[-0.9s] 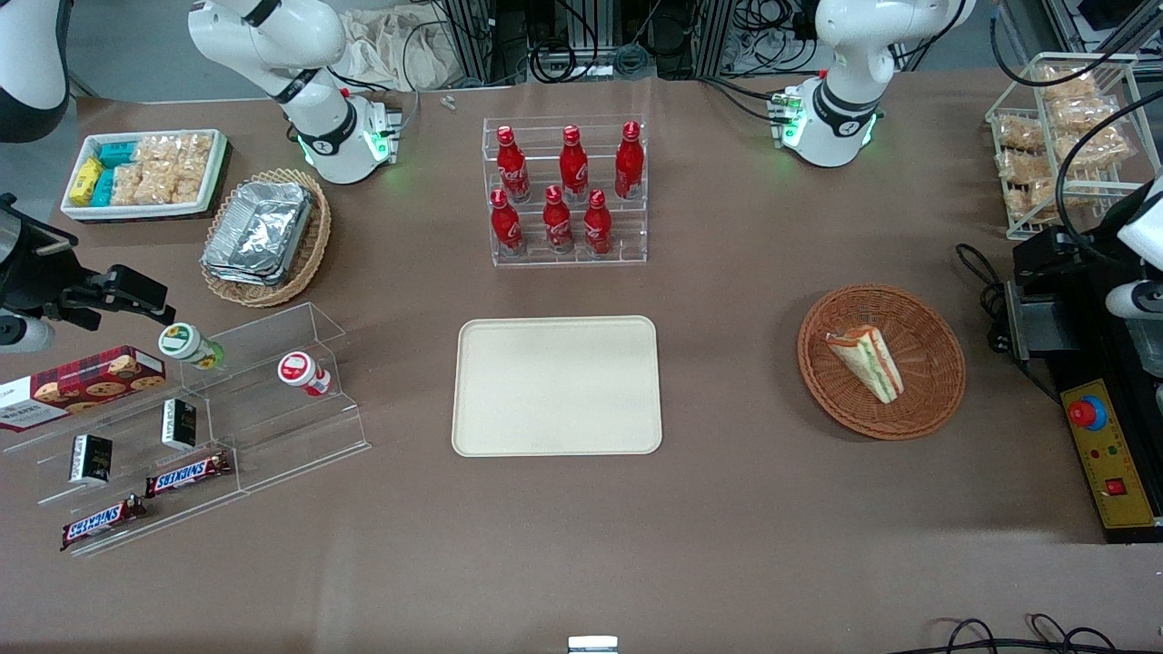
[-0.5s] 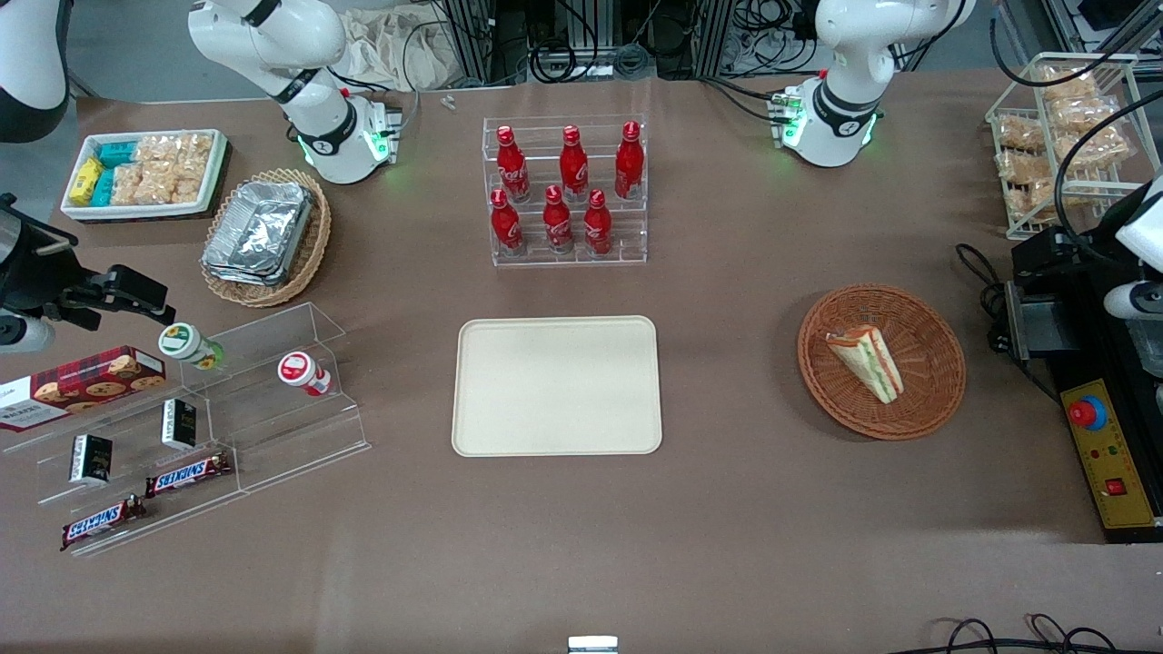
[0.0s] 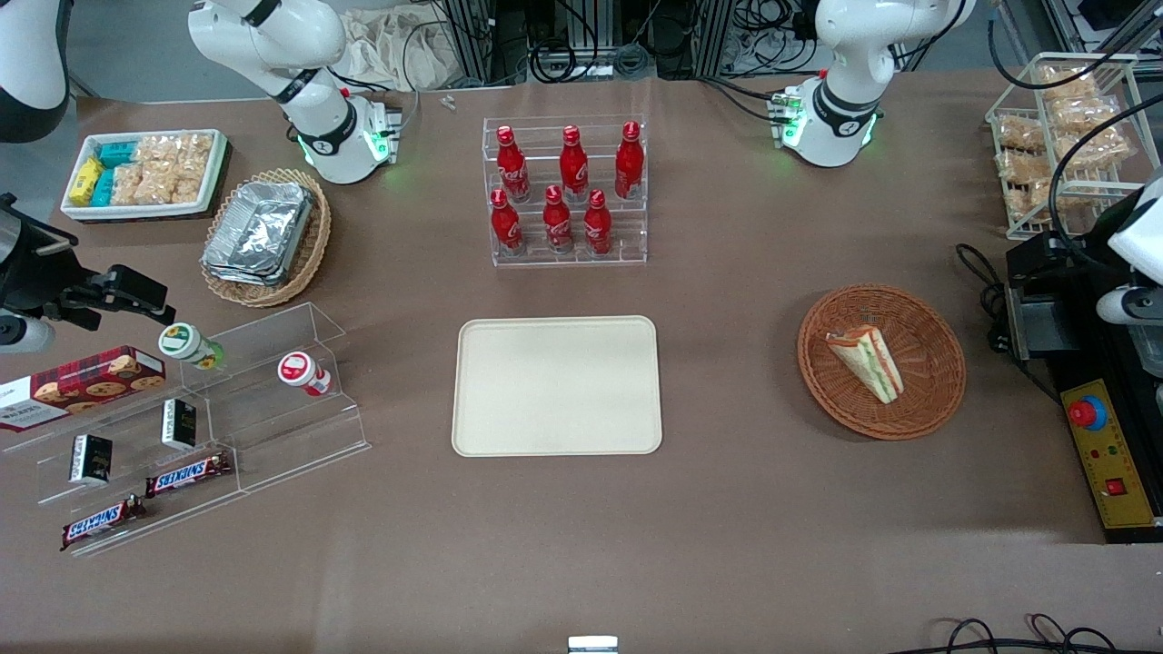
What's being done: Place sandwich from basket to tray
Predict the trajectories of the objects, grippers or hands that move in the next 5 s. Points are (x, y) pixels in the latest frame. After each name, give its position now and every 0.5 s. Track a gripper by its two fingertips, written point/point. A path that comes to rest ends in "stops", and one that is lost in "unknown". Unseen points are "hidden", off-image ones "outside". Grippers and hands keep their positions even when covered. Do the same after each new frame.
wrapped triangular sandwich: (867, 362) (867, 362) (867, 362) (867, 362) (867, 362) (867, 362) (869, 361) (883, 354) (845, 333) (736, 349) (670, 361)
gripper: (1011, 283)/(1094, 285) (973, 288)/(1047, 290) (923, 332)/(987, 328) (878, 352)/(931, 340) (864, 362)/(910, 343) (852, 369)/(894, 348) (850, 369)/(882, 352) (876, 357)/(886, 352) (853, 325)/(863, 322) (724, 329)/(735, 330) (650, 342)/(659, 343)

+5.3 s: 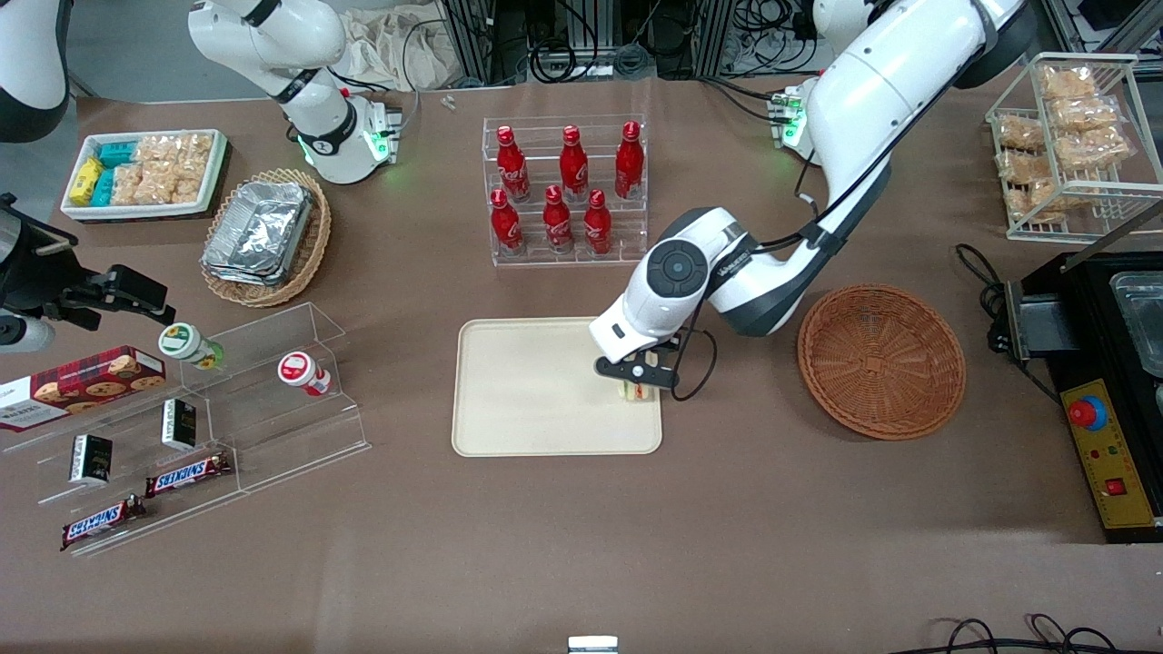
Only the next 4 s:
gripper: (626, 350)/(634, 351) (624, 368)/(633, 370) (630, 374)/(670, 379) (749, 344)/(811, 354) (921, 325)/(996, 336) (1007, 322)/(1086, 323) (1008, 322)/(1087, 324) (1020, 323)/(1101, 323) (1018, 328)/(1099, 327)

